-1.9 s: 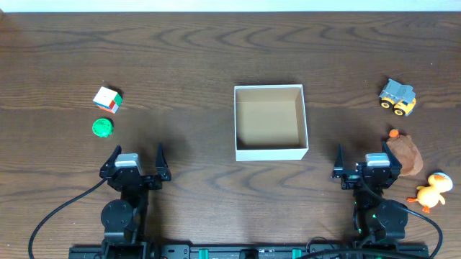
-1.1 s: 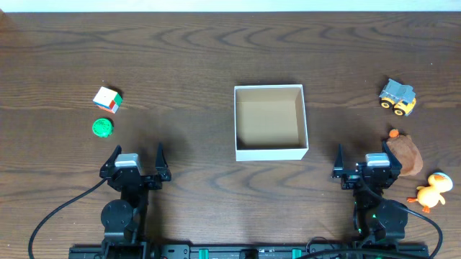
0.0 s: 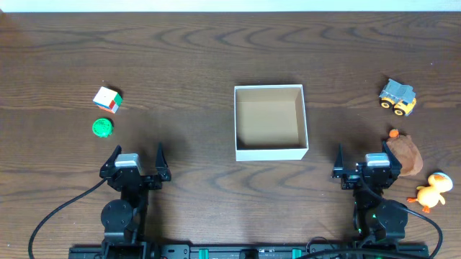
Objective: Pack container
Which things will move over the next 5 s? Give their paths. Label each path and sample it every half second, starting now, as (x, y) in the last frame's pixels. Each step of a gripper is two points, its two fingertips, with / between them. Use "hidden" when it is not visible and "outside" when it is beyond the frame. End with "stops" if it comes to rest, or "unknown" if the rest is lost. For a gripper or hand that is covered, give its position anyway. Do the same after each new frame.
left gripper: (119, 146)/(160, 143) (119, 146)/(160, 143) (119, 146)/(160, 143) (119, 146)/(160, 143) (119, 146)/(160, 143) (119, 146)/(160, 143) (119, 146)/(160, 143) (110, 142)/(156, 136) (106, 146)/(154, 139) (107, 152)/(154, 143) (108, 153)/(155, 145)
right gripper: (340, 144)/(384, 142) (340, 144)/(384, 142) (340, 144)/(384, 142) (340, 144)/(384, 142) (340, 144)/(384, 142) (340, 144)/(384, 142) (339, 143)/(383, 142) (345, 129)/(387, 130) (364, 102)/(403, 101) (380, 94)/(410, 85) (389, 101)/(406, 82)

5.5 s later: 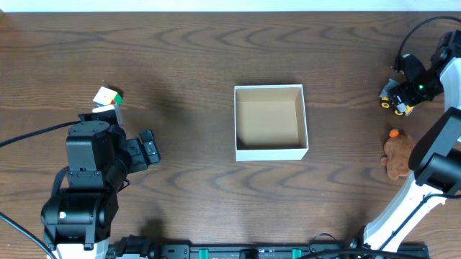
yellow and grey toy dump truck: (398, 97) (397, 97) (396, 97) (395, 95) (397, 94) (338, 77) (289, 104) (281, 122) (281, 125) stops
right gripper: (398, 108)/(402, 79) (398, 106)/(402, 82) (398, 104)/(402, 85) (398, 101)/(401, 85) (399, 100)/(401, 82) (340, 86)/(343, 66) (286, 104)/(300, 100) (273, 121)/(291, 120) (270, 124)/(293, 124) (264, 122)/(306, 122) (268, 107)/(306, 107)

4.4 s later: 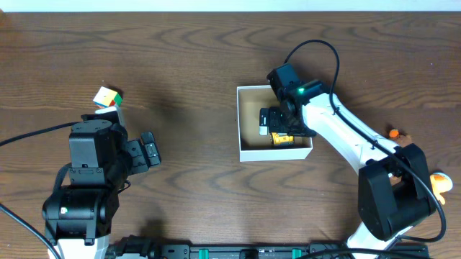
yellow and grey toy dump truck: (282, 127) (281, 127) (285, 126) (289, 125) (292, 124) (292, 124) (292, 124) (287, 124) (282, 124) stops
white open cardboard box: (274, 123) (274, 123) (275, 123) (275, 123) (276, 122) (276, 122) (276, 122) (270, 122) (264, 122) stops
right gripper: (263, 126)/(306, 127) (267, 106)/(308, 106) (269, 111)/(298, 111) (271, 117)/(289, 117) (275, 117)/(285, 117) (289, 98)/(303, 97) (310, 104)/(320, 104) (311, 115)/(318, 115) (307, 117)/(315, 117) (342, 120)/(360, 128) (395, 133)/(426, 149)

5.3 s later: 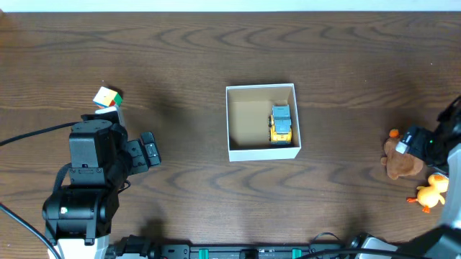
brown plush animal with orange ball: (402, 155) (402, 155) (397, 146) (359, 99) (269, 97) (253, 117) (251, 115) stops
left gripper: (108, 155)/(155, 148) (108, 155)/(155, 148) (108, 155)/(155, 148) (108, 155)/(155, 148) (108, 154)/(155, 146) (109, 153)/(156, 145) (109, 153)/(156, 145) (109, 153)/(156, 145) (109, 153)/(156, 145) (102, 145)/(146, 132) (78, 112)/(106, 83)
right gripper: (401, 147)/(429, 160) (393, 143)/(421, 158) (395, 136)/(410, 145) (358, 97)/(374, 103) (268, 102)/(284, 102) (244, 116)/(261, 118) (241, 114)/(261, 117) (239, 110)/(272, 113) (273, 100)/(311, 100) (368, 105)/(402, 122) (383, 118)/(416, 138)

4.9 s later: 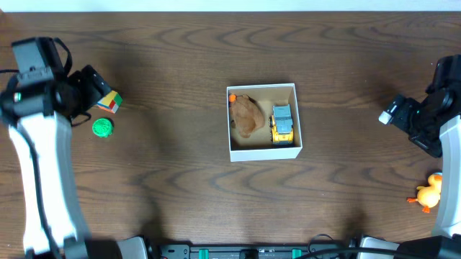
multicoloured puzzle cube: (108, 99) (108, 99) (108, 99) (108, 99) (108, 100) (108, 100) (111, 106) hidden (262, 109) hidden (261, 140)
left gripper: (74, 111)/(103, 83) (90, 115)/(114, 82) (95, 116)/(115, 84) (99, 116)/(116, 86) (101, 114)/(115, 87) (104, 111)/(113, 88) (106, 117)/(116, 95) (153, 89)/(163, 68) (237, 113)/(251, 92) (257, 137)/(271, 118) (260, 148)/(275, 120)

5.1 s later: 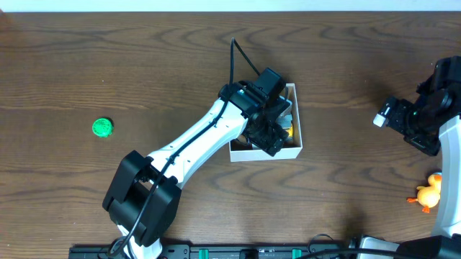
yellow toy duck with blue cap: (431, 191) (431, 191) (431, 191) (430, 191) (429, 191) (415, 163) (351, 109) (280, 94) (273, 105) stops
left gripper: (261, 150)/(276, 119) (172, 112)/(210, 111) (137, 107)/(179, 105) (116, 110)/(156, 99) (95, 113)/(133, 94) (91, 114)/(128, 93) (91, 114)/(128, 93) (91, 114)/(128, 93) (91, 114)/(128, 93) (91, 117)/(129, 97) (88, 121)/(125, 101)
right gripper: (378, 120)/(411, 140) (393, 124)/(425, 145) (402, 142)/(430, 161) (410, 163)/(432, 181) (418, 184)/(435, 200) (408, 165)/(423, 175) (352, 115)/(363, 112) (283, 106)/(291, 86) (274, 119)/(292, 96) (319, 108)/(357, 109) (380, 116)/(415, 132)

